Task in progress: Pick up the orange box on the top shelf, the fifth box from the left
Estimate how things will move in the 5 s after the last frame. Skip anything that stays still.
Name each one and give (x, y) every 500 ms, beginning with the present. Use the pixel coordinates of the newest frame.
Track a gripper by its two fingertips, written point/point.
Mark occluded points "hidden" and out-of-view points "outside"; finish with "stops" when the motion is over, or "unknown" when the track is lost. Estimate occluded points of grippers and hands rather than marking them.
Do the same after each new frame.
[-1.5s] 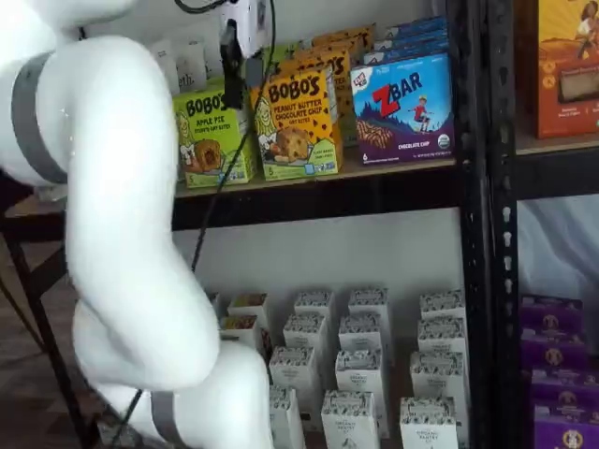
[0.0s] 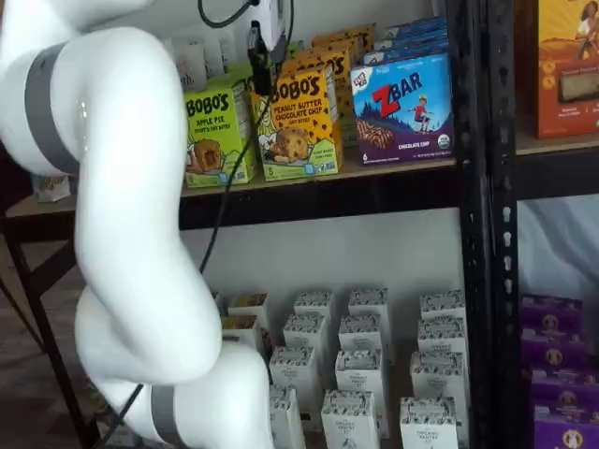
orange Bobo's peanut butter box: (297, 123) (297, 123) (297, 123) (296, 124) (296, 124) (295, 124) (294, 124) (295, 123) (294, 122) (285, 121) (264, 118)
gripper: (266, 91)/(280, 60) (278, 101)/(291, 70) (281, 109)/(293, 79) (281, 115)/(293, 86) (280, 118)/(292, 91) (281, 116)/(289, 97) (282, 114)/(289, 98) (284, 112)/(290, 98) (284, 109)/(288, 100) (274, 106)/(279, 99) (251, 100)/(256, 93)

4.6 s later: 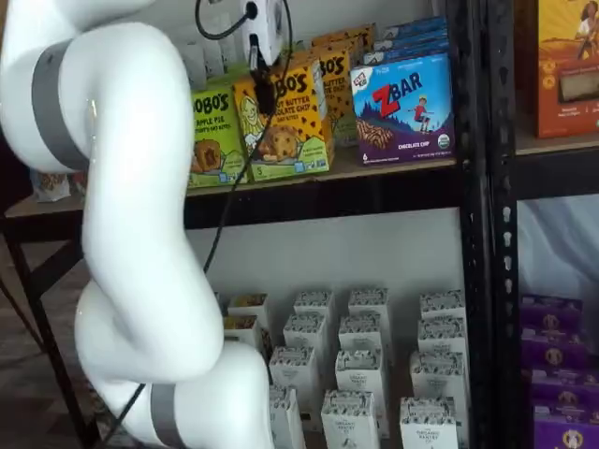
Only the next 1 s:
orange Bobo's peanut butter box: (284, 121) (259, 118) (244, 126)
gripper: (271, 105)/(275, 98) (246, 100)/(251, 93) (229, 107)/(235, 99)

